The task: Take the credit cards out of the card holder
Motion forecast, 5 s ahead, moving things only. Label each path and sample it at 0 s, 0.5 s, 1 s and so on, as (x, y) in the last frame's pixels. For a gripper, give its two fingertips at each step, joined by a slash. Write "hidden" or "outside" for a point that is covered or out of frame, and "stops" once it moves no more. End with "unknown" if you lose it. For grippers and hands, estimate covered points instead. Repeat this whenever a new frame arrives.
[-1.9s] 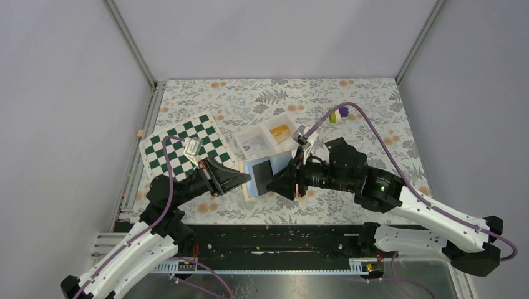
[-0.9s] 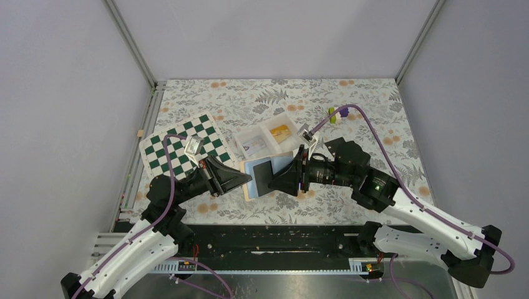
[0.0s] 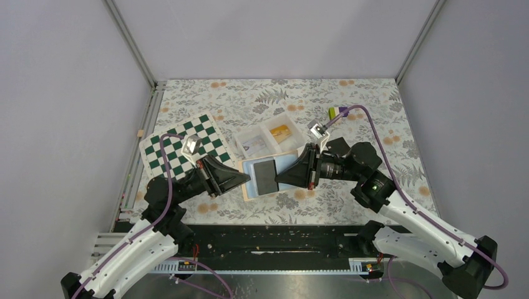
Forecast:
blue and tan card holder: (269, 174) (270, 174) (269, 175) (263, 174) (251, 169) (244, 165) (243, 164) (240, 164) (235, 166) (233, 168) (232, 170)
black credit card: (266, 177) (274, 174) (290, 167) (305, 152) (306, 136) (296, 143) (292, 143) hidden hidden hidden hidden
silver credit card: hidden hidden (261, 177) (257, 176) (246, 171) (239, 167) (238, 166) (236, 167) (233, 169) stops
robot's left gripper: (250, 174)/(250, 175) (252, 174)/(252, 174) (251, 175)/(251, 175) (248, 173)/(248, 173) (234, 166)/(234, 166) (230, 168)/(231, 168) (230, 164)/(231, 164) (226, 166)/(227, 166) (222, 168)/(223, 168) (220, 170)/(221, 170) (219, 172)/(220, 172)
robot's right gripper: (275, 177)/(275, 177) (282, 175)/(282, 175) (298, 168)/(298, 168) (316, 154)/(316, 154) (316, 144)/(316, 144) (301, 150)/(301, 150) (297, 153)/(297, 153) (314, 127)/(314, 127) (345, 121)/(345, 121) (344, 129)/(344, 129) (345, 136)/(345, 136)

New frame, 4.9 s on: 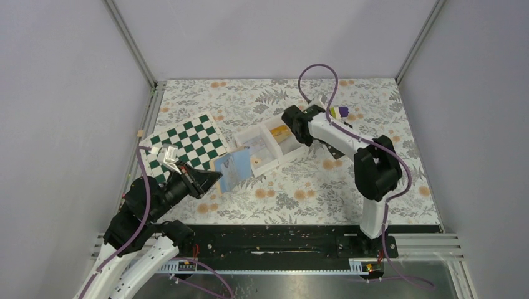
blue and tan card holder: (231, 169) (232, 172) (230, 181) (229, 185) (226, 188) (226, 187) (226, 187) (226, 186) (222, 182) (224, 179) (234, 182)
silver credit card: (230, 171) (230, 174) (227, 183) (226, 187) (224, 190) (223, 190) (223, 189) (222, 188) (219, 184) (222, 182) (231, 185)
robot's left gripper: (219, 172)/(220, 172) (220, 175)/(220, 175) (216, 184)/(217, 185) (215, 188)/(216, 188) (212, 191)/(213, 191) (212, 191)/(212, 191) (211, 190)/(212, 190) (212, 189)/(212, 189) (206, 184)/(207, 184) (208, 182)/(209, 182) (219, 184)/(220, 184)
robot's right gripper: (345, 134)/(345, 134) (332, 124)/(332, 124) (331, 141)/(331, 141) (342, 159)/(342, 159) (343, 157)/(342, 154) (348, 157)/(349, 149) (349, 119)/(351, 119) (333, 157)/(333, 157) (328, 162)/(328, 162) (330, 154)/(332, 155) (296, 157)/(301, 154)

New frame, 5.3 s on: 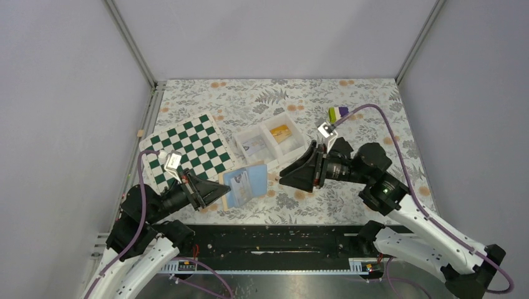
blue and tan card holder: (244, 185) (247, 185) (249, 185) (250, 185) (252, 186) (252, 186) (238, 177) (232, 176) (243, 180) (222, 171) (193, 162)
silver credit card: (240, 188) (244, 188) (244, 188) (245, 188) (253, 188) (270, 185) (288, 174) (277, 189) (276, 188) (272, 170) (265, 140)
silver credit card: hidden hidden hidden hidden hidden (245, 188) (234, 179) (228, 177) (237, 181) (219, 172) (192, 164)
robot's left gripper: (229, 185)/(229, 186) (231, 185)/(232, 185) (232, 186)/(233, 186) (232, 185)/(232, 186) (233, 186)/(233, 186) (235, 185)/(235, 186) (218, 175)/(219, 175) (219, 178)/(220, 178) (233, 181)/(234, 181) (207, 169)/(208, 169) (183, 167)/(184, 167)
robot's right gripper: (279, 179)/(279, 172) (260, 193)/(261, 186) (254, 194)/(256, 187) (253, 190)/(253, 189) (268, 192)/(268, 192) (283, 185)/(283, 185) (293, 176)/(293, 176) (285, 191)/(285, 191) (284, 192)/(284, 192) (276, 167)/(276, 167) (269, 140)/(269, 140)

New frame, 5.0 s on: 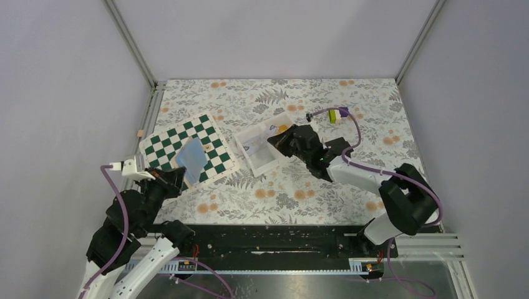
blue and tan card holder: (190, 161) (191, 160) (193, 160) (196, 161) (201, 163) stops
silver credit card: (264, 137) (258, 140) (256, 143) (255, 146) (255, 147) stops
robot's right gripper: (269, 139)/(269, 139) (262, 139)/(262, 139) (258, 142)/(258, 142) (257, 143)/(257, 143) (256, 145)/(256, 145) (254, 144)/(254, 144) (255, 148)/(255, 148) (255, 148)/(256, 150) (258, 145)/(260, 150) (256, 138)/(265, 148) (264, 143)/(265, 143)

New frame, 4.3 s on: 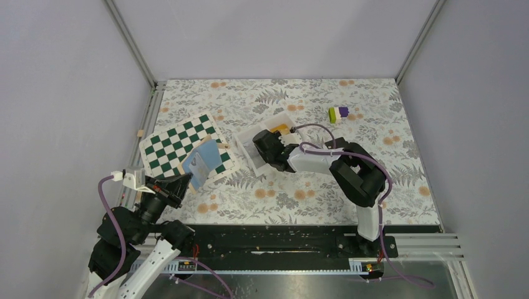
robot's right gripper: (259, 142)/(264, 149) (258, 141)/(268, 147) (262, 139)/(262, 139) (267, 145)/(267, 145) (269, 147)/(269, 147) (266, 153)/(266, 153) (264, 152)/(264, 152) (262, 147)/(262, 147) (259, 143)/(259, 143) (266, 152)/(266, 152) (267, 154)/(267, 154)

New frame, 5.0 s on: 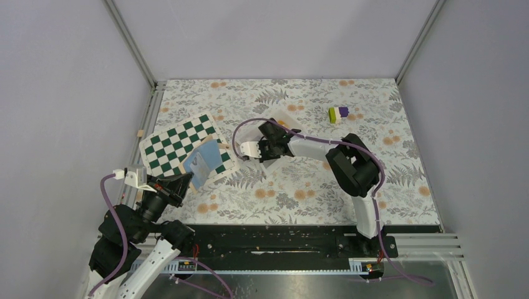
blue and tan card holder: (202, 163) (202, 162) (206, 163) (225, 169) (239, 175) (242, 176) stops
silver credit card: (200, 168) (200, 167) (204, 168) (222, 173) (236, 178) (238, 179) (238, 180) (238, 180) (241, 179) (246, 178) (251, 177)
robot's left gripper: (190, 171)/(191, 172) (190, 171)/(191, 171) (192, 169)/(193, 170) (211, 171)/(212, 171) (226, 179)/(226, 180) stops
robot's right gripper: (267, 153)/(267, 153) (262, 146)/(262, 146) (266, 143)/(266, 143) (258, 147)/(263, 139) (251, 169)/(249, 165) (251, 180)/(250, 175) (249, 184)/(248, 179) (246, 179)/(246, 178) (247, 179)/(247, 179) (257, 176)/(257, 176) (261, 174)/(261, 174)

